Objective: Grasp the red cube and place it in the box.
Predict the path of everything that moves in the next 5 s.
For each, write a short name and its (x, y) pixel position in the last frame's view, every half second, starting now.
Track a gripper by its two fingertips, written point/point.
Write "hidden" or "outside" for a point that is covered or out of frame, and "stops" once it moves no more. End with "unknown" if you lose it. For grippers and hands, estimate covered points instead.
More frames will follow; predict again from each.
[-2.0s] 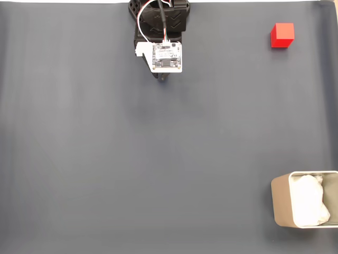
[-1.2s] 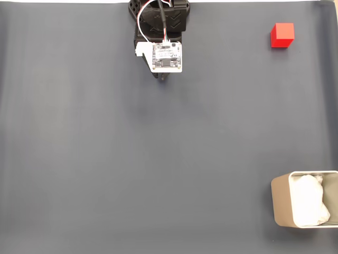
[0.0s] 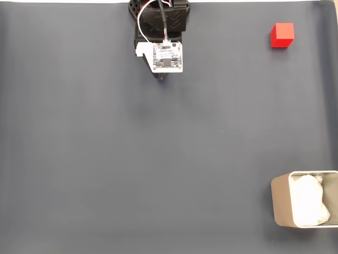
black robot gripper: (157, 77)/(162, 79) (159, 88)/(165, 90) (161, 99)/(168, 100) (166, 110)/(173, 111) (191, 112)/(198, 112) (222, 98)/(228, 97) (247, 77)/(252, 74) (272, 55)/(277, 51) (283, 36)/(287, 31) (284, 19)/(288, 11) (285, 10)/(289, 0)

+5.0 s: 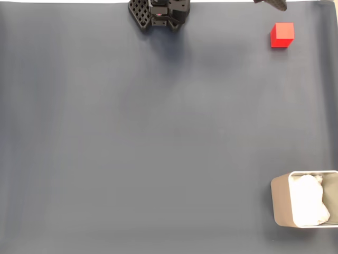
black robot gripper: (285, 10)/(289, 0) (283, 17)/(288, 0) (285, 26)/(289, 0) (284, 34)/(288, 3) (284, 40)/(288, 9) (285, 44)/(288, 13) (284, 45)/(288, 15) (284, 43)/(288, 15) (285, 42)/(288, 17) (284, 43)/(287, 22) (283, 43)/(286, 25)

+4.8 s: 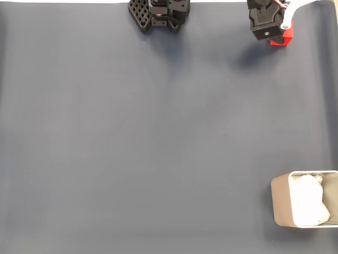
red cube: (282, 33) (281, 33) (286, 33) (290, 32) (300, 47) (309, 65) (317, 91) (326, 123) (328, 153) (326, 177) (328, 191)
black robot gripper: (283, 43)/(286, 24) (282, 43)/(286, 25) (286, 43)/(290, 24) (290, 42)/(294, 23) (298, 58)/(305, 38) (306, 77)/(315, 55) (312, 103)/(325, 80) (319, 135)/(334, 112) (319, 164)/(337, 143) (316, 188)/(336, 167) (318, 202)/(337, 181)

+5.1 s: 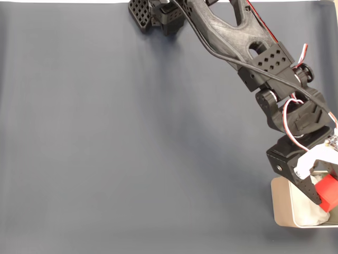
red cube: (329, 193) (329, 195) (329, 196) (309, 196) (297, 196) stops
black robot gripper: (320, 204)/(337, 183) (320, 206)/(337, 185) (318, 207)/(337, 185) (318, 208)/(337, 179) (318, 208)/(337, 175) (319, 208)/(337, 176) (320, 209)/(337, 176) (259, 216)/(272, 199) (193, 201)/(200, 200) (178, 145)/(184, 145) (163, 89)/(168, 90)

